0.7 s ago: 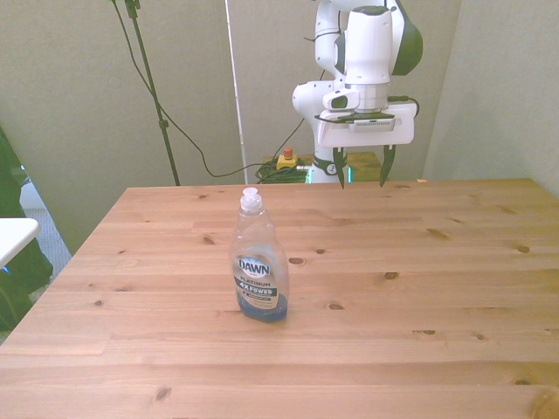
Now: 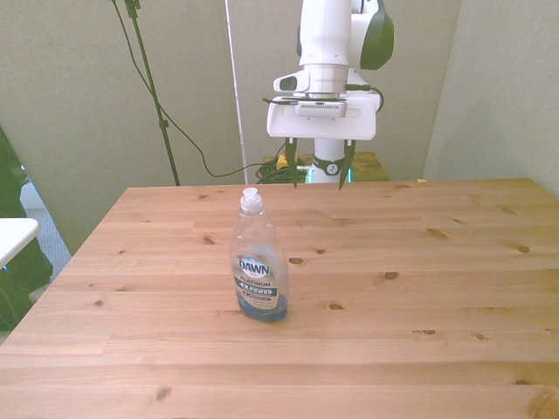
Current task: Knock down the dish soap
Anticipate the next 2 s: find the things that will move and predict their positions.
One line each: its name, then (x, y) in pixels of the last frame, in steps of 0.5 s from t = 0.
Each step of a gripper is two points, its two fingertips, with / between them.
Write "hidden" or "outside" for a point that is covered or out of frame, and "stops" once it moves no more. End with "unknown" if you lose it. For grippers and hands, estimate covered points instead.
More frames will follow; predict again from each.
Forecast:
clear dish soap bottle: (259, 264) (259, 264) (259, 264) (252, 271) (229, 361)
robot gripper: (295, 189)/(340, 190) (267, 208)/(314, 213) (261, 224)/(291, 230) (243, 244)/(253, 247) (202, 278)/(205, 279)

